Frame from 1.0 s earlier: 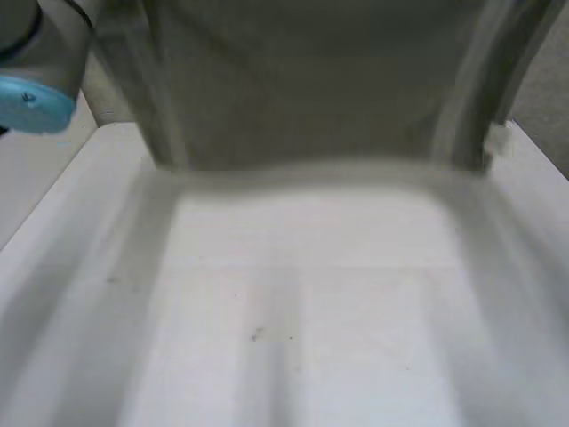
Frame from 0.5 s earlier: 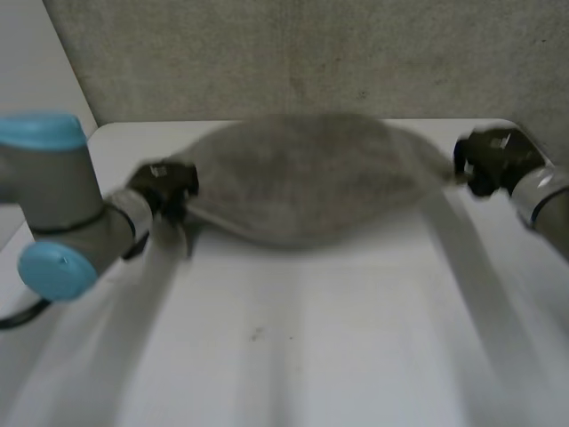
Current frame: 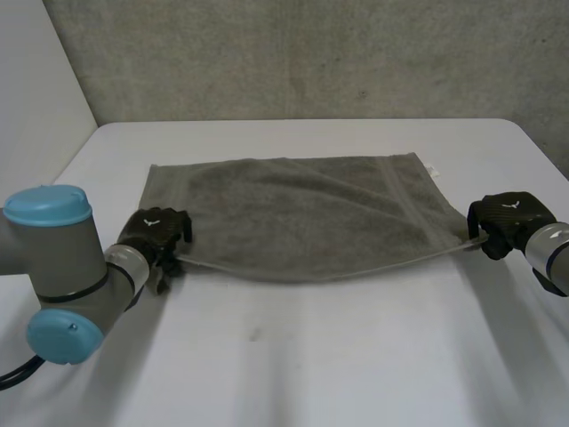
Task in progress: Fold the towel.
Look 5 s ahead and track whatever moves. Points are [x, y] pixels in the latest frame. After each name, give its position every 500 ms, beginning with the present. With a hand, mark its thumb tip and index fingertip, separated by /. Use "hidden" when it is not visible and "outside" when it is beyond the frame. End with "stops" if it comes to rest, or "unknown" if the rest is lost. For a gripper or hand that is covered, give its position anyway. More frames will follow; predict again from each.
gray towel: [307, 216] [302, 223] [306, 229] [316, 235] [318, 236] [317, 236] [317, 236] [319, 239] [324, 245] [329, 250] [334, 253]
left robot hand: [177, 267]/[188, 241] [138, 281]/[149, 256] [132, 263]/[143, 240] [147, 224]/[158, 203] [159, 215]/[175, 170] [152, 240]/[169, 167] [154, 256]/[165, 177] [155, 263]/[164, 180] stops
right robot hand: [485, 246]/[473, 237] [488, 257]/[475, 248] [489, 240]/[475, 229] [488, 205]/[475, 189] [480, 200]/[461, 154] [487, 229]/[462, 164] [489, 255]/[471, 221] [457, 268]/[436, 237] [402, 273]/[373, 227] [347, 278]/[310, 216] [365, 277]/[332, 222]

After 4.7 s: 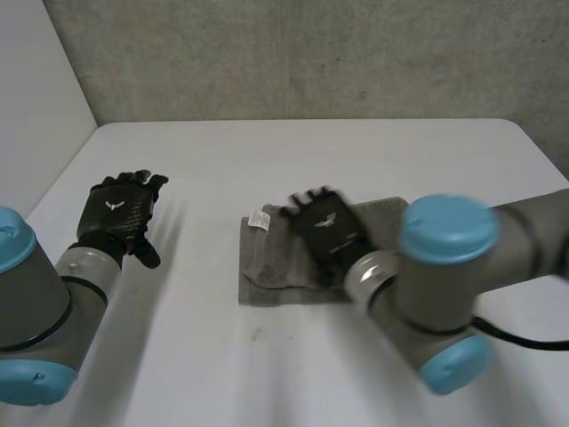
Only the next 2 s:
gray towel: [331, 253] [336, 253] [338, 254] [323, 254] [285, 256]
left robot hand: [156, 263]/[165, 180] [158, 266]/[168, 182] [160, 268]/[171, 184] [159, 258]/[170, 172] [160, 225]/[170, 132]
right robot hand: [325, 280]/[284, 212] [391, 275]/[364, 229] [440, 267]/[424, 240] [390, 261]/[377, 237] [256, 286]/[236, 272]

